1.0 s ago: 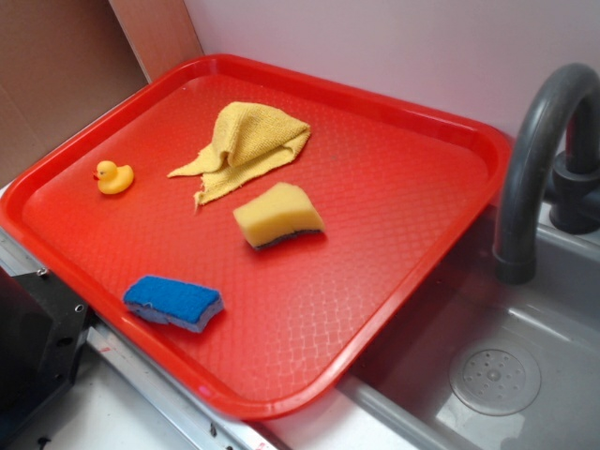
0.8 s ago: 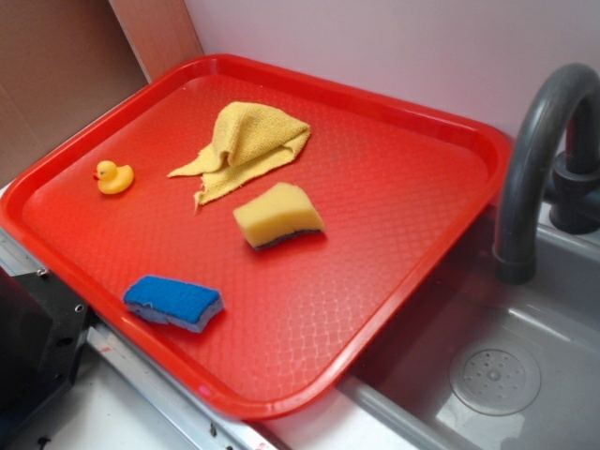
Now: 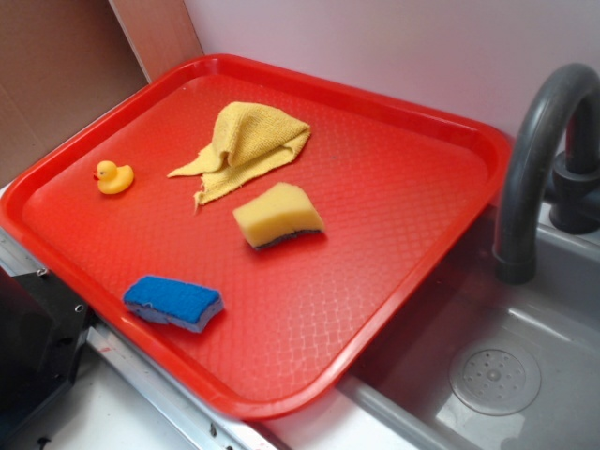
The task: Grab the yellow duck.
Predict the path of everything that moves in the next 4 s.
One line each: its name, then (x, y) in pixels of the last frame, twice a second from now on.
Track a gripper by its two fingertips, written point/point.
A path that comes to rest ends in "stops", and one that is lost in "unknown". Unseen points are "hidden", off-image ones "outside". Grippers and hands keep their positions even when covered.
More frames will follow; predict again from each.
yellow rubber duck: (114, 178) (114, 178) (114, 178) (114, 178) (116, 178) (119, 178) (113, 159) (96, 106) hidden
robot's right gripper: outside (30, 85)/(52, 110) (86, 119)/(105, 147) (107, 138)/(121, 168) (114, 157)/(123, 188) (115, 181)/(119, 213) (118, 184)/(122, 206) (99, 133)/(111, 146) (56, 4)/(70, 8)

